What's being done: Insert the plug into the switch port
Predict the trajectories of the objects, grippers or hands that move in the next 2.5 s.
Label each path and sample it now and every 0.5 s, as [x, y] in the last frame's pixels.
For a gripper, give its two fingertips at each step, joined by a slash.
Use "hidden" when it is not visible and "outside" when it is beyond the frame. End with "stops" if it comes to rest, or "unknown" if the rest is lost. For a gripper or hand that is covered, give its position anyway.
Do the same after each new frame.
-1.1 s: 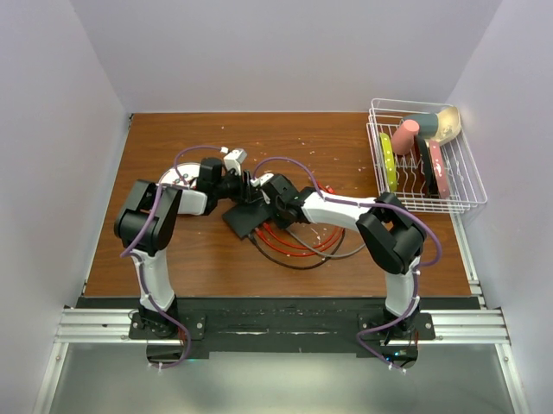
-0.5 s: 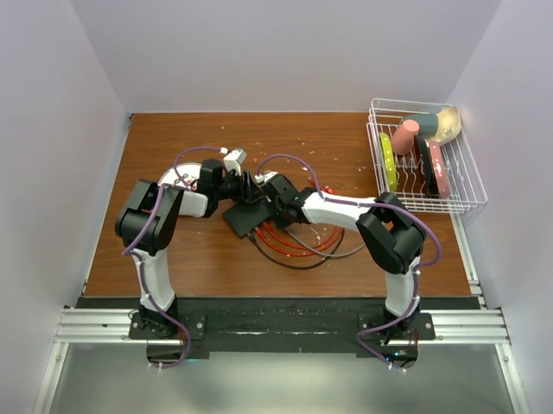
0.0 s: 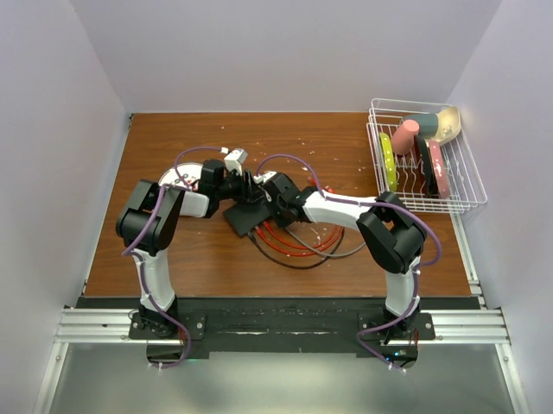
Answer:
robot's left gripper: [259, 195]/[266, 196] [259, 194]/[266, 196] [259, 193]/[266, 194] [248, 191]/[257, 190] [227, 178]/[248, 176] [217, 186]/[240, 187]
robot's right gripper: [279, 220]/[281, 219] [280, 218]/[281, 217] [281, 218]/[282, 217] [281, 214]/[288, 211] [280, 208]/[304, 198] [299, 209]/[327, 198]

